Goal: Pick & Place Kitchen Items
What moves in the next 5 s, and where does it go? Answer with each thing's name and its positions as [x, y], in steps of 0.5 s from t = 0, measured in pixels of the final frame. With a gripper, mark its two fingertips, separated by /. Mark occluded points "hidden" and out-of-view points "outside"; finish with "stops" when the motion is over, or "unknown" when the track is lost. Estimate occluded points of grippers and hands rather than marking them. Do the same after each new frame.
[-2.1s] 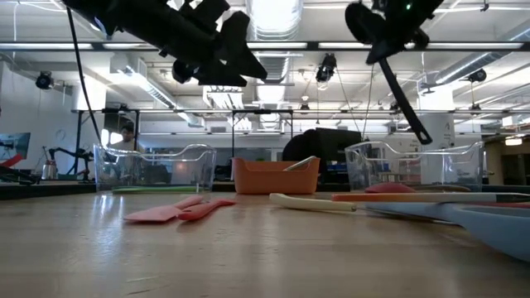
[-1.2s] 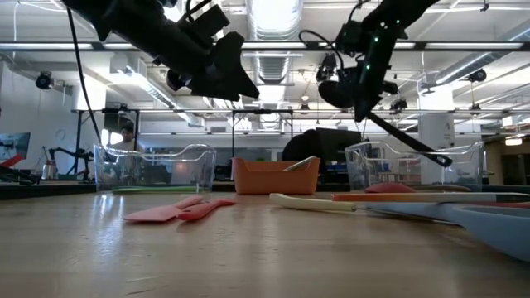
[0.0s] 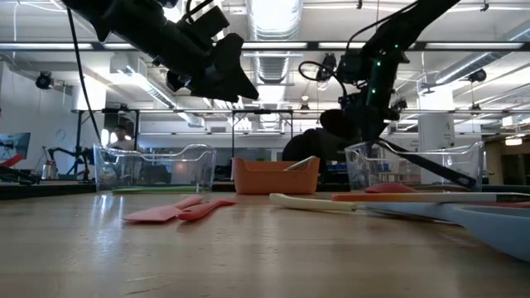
black serving spoon: [394, 149] [395, 154] [397, 159] [396, 168] stops
robot's left gripper: [238, 98]/[256, 95] [237, 98]/[256, 95] [237, 98]/[256, 95] [237, 99]/[255, 95] [237, 99]/[255, 96] [237, 99]/[255, 96] [235, 102]/[253, 100] [234, 103]/[252, 102] [230, 108]/[247, 110] stops
robot's right gripper: [365, 150]/[365, 150] [368, 160]/[368, 160] [365, 159]/[366, 159] [364, 159]/[370, 159] [368, 140]/[374, 141] [359, 96]/[363, 100] [392, 41]/[393, 54] outside/[452, 18] outside outside outside

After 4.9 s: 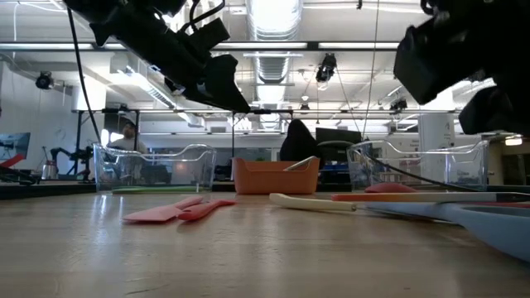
orange and grey spatula: [432, 197] [430, 198] [431, 197] [431, 150] [430, 103] [417, 66] [384, 80] [349, 81] [323, 99] [296, 123] [291, 143]
robot's left gripper: [232, 107]/[248, 109] [232, 107]/[248, 109] [232, 106]/[248, 109] [232, 106]/[248, 109] [232, 106]/[248, 109] [231, 108]/[246, 112] [228, 110]/[243, 116] [228, 111]/[242, 116] [229, 110]/[243, 115] [220, 102]/[233, 106] [218, 103]/[231, 108]
robot's right gripper: outside outside outside outside outside [481, 86]/[479, 89] [406, 102]/[406, 103] [368, 98]/[368, 97] [345, 110]/[345, 109] [325, 123]/[323, 121] [321, 137]/[318, 135]

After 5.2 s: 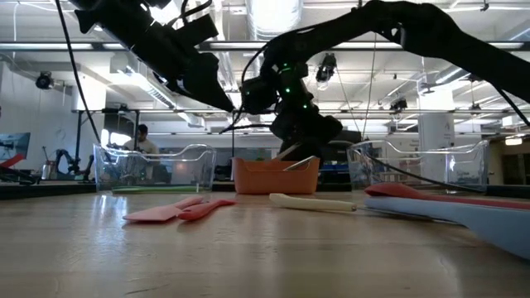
orange and grey spatula: [289, 151] [284, 152] [280, 158] [279, 166] hidden hidden hidden hidden hidden hidden hidden
robot's left gripper: [218, 103]/[231, 108] [219, 103]/[232, 107] [219, 102]/[232, 107] [219, 103]/[232, 107] [218, 103]/[231, 108] [218, 104]/[231, 108] [218, 104]/[231, 108] [218, 104]/[231, 108] [221, 116]/[228, 114] [180, 147]/[195, 130] [169, 152]/[190, 132]
robot's right gripper: [318, 139]/[316, 137] [308, 144]/[305, 142] [306, 149]/[303, 147] [304, 157]/[301, 155] [301, 157]/[292, 151] [296, 132]/[289, 124] [302, 85]/[301, 81] [323, 28]/[324, 30] outside [351, 3]/[351, 6] [393, 38]/[393, 40]

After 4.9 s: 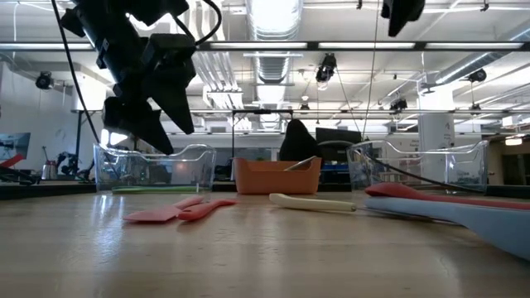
robot's left gripper: [170, 152]/[190, 132] [179, 156]/[204, 134] [184, 175]/[209, 158] [176, 178]/[200, 173] [169, 209]/[195, 212] [160, 184]/[180, 181] [160, 185]/[182, 177] [137, 230]/[152, 236] [144, 226]/[164, 226] [159, 220]/[167, 228] [164, 221]/[176, 236]
robot's right gripper: [394, 33]/[393, 35] [391, 70]/[390, 71] [400, 93]/[400, 94] [394, 84]/[393, 85] stops

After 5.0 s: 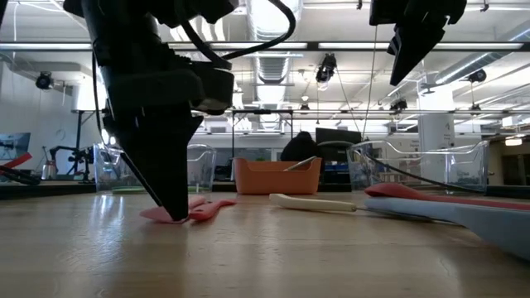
pink silicone spatula: [174, 210] [188, 207] [194, 205] [193, 205] [193, 205] [193, 205] [193, 205] [192, 205] [192, 206] [188, 194] [200, 189]
robot's left gripper: [164, 221]/[176, 236] [148, 232]/[154, 245] [142, 241]/[142, 241] [153, 208]/[165, 209] [187, 195]/[210, 192] [201, 194]/[230, 190] [220, 190]/[252, 183] [222, 197]/[254, 192] [225, 197]/[248, 195] [235, 193]/[239, 194] [244, 188]/[244, 188]

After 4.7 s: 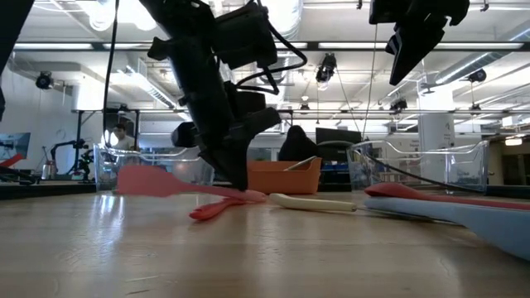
pink silicone spatula: [182, 186] [212, 191] [221, 194] [225, 195] [225, 195] [225, 195] [225, 195] [225, 195] [225, 195] [225, 195] [208, 192]
robot's left gripper: [240, 190]/[241, 190] [243, 189]/[246, 189] [233, 184]/[249, 183] [200, 162]/[223, 160] [218, 160]/[221, 160] [234, 152]/[208, 156] [252, 147]/[226, 153] [248, 179]/[219, 190] [255, 177]/[231, 186] [250, 205]/[227, 216] [241, 206]/[232, 210]

